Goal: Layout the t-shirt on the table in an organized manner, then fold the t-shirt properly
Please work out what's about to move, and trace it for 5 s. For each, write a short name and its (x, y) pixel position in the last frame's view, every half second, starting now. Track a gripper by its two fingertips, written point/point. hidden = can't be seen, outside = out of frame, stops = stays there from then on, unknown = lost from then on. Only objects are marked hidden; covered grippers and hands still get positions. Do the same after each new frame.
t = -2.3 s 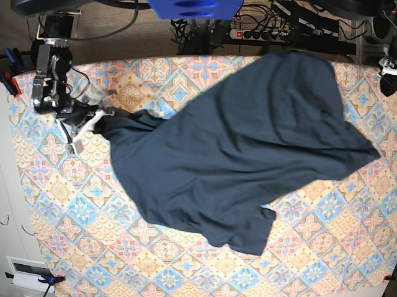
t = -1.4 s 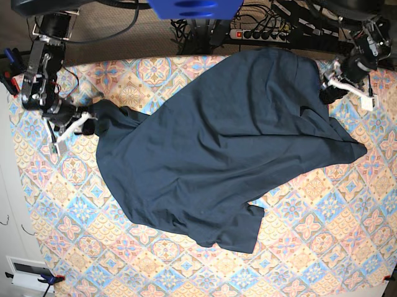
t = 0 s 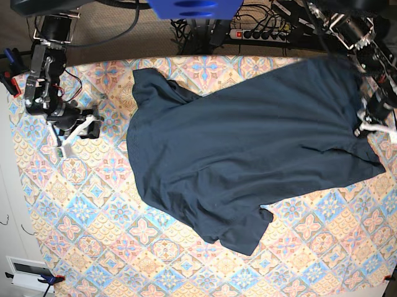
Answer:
robot's left gripper: (354, 130)/(354, 130) (368, 158)/(368, 158) (391, 136)/(383, 146) (393, 121)/(382, 135) (392, 92)/(383, 106) (385, 63)/(378, 77) (377, 59)/(366, 71) (368, 67)/(359, 80) (354, 80)/(350, 87) (361, 89)/(361, 89) (366, 87)/(366, 87)
robot's right gripper: (100, 128)/(93, 128) (127, 140)/(119, 141) (147, 147)/(138, 151) (155, 135)/(146, 139) (149, 132)/(139, 134) (160, 119)/(152, 121) (153, 122)/(152, 122) (152, 122)/(151, 122) (149, 122)/(148, 122) (144, 119)/(143, 119) (145, 117)/(142, 116)

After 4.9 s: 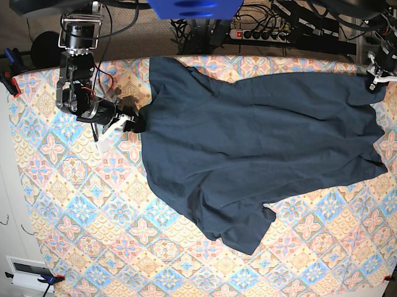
dark blue t-shirt: (251, 144) (250, 146) (242, 158) (226, 192) (209, 246) (201, 261) (206, 218) (211, 178) (210, 174) stops
robot's left gripper: (367, 87)/(367, 87) (367, 91)/(366, 92) (368, 139)/(368, 139) (369, 204)/(368, 204) outside (372, 288)/(371, 288) (341, 193)/(341, 193) (328, 132)/(328, 132) (324, 116)/(324, 116) (321, 113)/(321, 113) (321, 112)/(321, 112)
robot's right gripper: (146, 119)/(140, 118) (145, 117)/(144, 117) (120, 154)/(120, 154) (83, 211)/(82, 211) outside outside (71, 202)/(71, 202) (91, 135)/(91, 135) (89, 112)/(80, 112) (93, 94)/(82, 95) (110, 97)/(100, 98)

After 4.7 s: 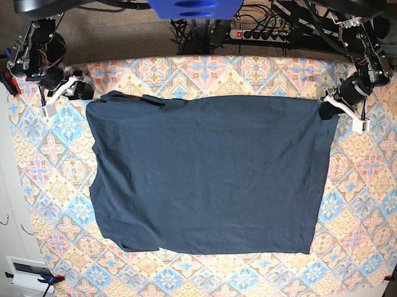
dark blue t-shirt: (210, 172) (210, 172) (210, 170) (209, 160) (210, 151) (213, 159) (223, 147) (227, 147) (224, 154) stops
robot's left gripper: (321, 112)/(321, 112) (321, 112)/(320, 112) (321, 112)/(321, 112) (324, 109)/(323, 109) (338, 90)/(338, 90) (349, 115)/(349, 115) (373, 115)/(372, 115) (375, 113)/(375, 114) (351, 131)/(351, 131) (346, 148)/(345, 149) (349, 136)/(342, 144)
robot's right gripper: (93, 90)/(83, 90) (111, 92)/(101, 93) (121, 91)/(120, 91) (97, 82)/(96, 82) (102, 51)/(101, 51) (100, 73)/(99, 74) (106, 95)/(106, 95) (130, 62)/(129, 63) (122, 95)/(121, 96) (118, 100)/(118, 101) (119, 106)/(114, 107)

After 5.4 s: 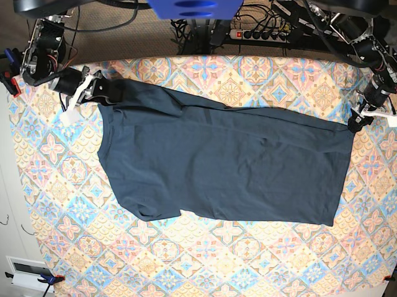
robot's left gripper: (354, 118)/(348, 126) (334, 127)/(327, 135) (349, 110)/(343, 119) (324, 135)/(317, 144) (318, 142)/(318, 143) (317, 135)/(316, 135) (317, 134)/(316, 135) (316, 131)/(316, 131) (319, 124)/(319, 125) (324, 117)/(324, 118) (324, 117)/(324, 118)
robot's right gripper: (123, 91)/(118, 94) (124, 80)/(119, 83) (124, 80)/(119, 82) (124, 80)/(119, 82) (128, 66)/(122, 69) (132, 58)/(122, 60) (129, 90)/(120, 91) (128, 87)/(120, 87) (119, 92)/(111, 91) (111, 80)/(101, 80) (130, 93)/(119, 93)

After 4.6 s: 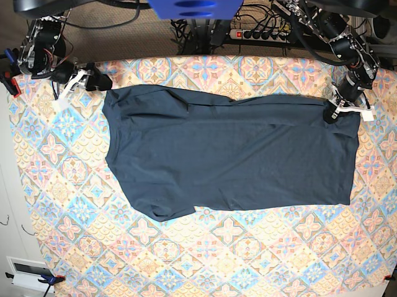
dark blue t-shirt: (228, 152) (228, 152) (226, 146) (224, 130) (220, 122) (219, 122) (219, 122) stops
robot's left gripper: (324, 117)/(324, 118) (324, 117)/(324, 117) (323, 106)/(323, 106) (325, 80)/(325, 80) (324, 75)/(318, 82) (347, 63)/(341, 72) (376, 104)/(369, 113) (371, 144)/(361, 154) (363, 144)/(352, 153) (357, 141)/(346, 150) (330, 157)/(329, 158)
robot's right gripper: (112, 79)/(101, 79) (131, 94)/(120, 94) (106, 98)/(105, 98) (101, 72)/(101, 72) (99, 77)/(98, 77) (99, 77)/(94, 78) (88, 82)/(81, 81) (81, 102)/(74, 102) (97, 119)/(89, 120) (97, 126)/(89, 128) (97, 127)/(89, 129)

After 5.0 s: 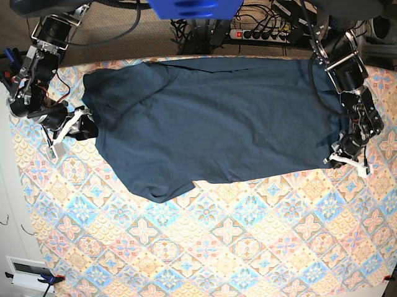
dark blue t-shirt: (216, 122) (215, 124) (215, 124) (215, 124) (215, 124) (215, 125) (211, 123) (208, 112) (207, 106) (206, 102) (205, 100)
robot's left gripper: (330, 157)/(329, 158) (327, 179)/(326, 179) (331, 169)/(330, 169) (334, 166)/(333, 167) (333, 166)/(332, 166) (333, 166)/(332, 166) (335, 160)/(334, 160) (349, 135)/(348, 135) (343, 118)/(342, 119) (341, 113)/(341, 113) (338, 111)/(331, 113)
robot's right gripper: (97, 127)/(89, 129) (103, 151)/(94, 156) (113, 160)/(104, 165) (118, 171)/(110, 176) (134, 165)/(126, 171) (128, 170)/(128, 170) (103, 173)/(102, 173) (91, 148)/(90, 149) (89, 131)/(88, 131) (91, 108)/(91, 108) (86, 101)/(78, 107)

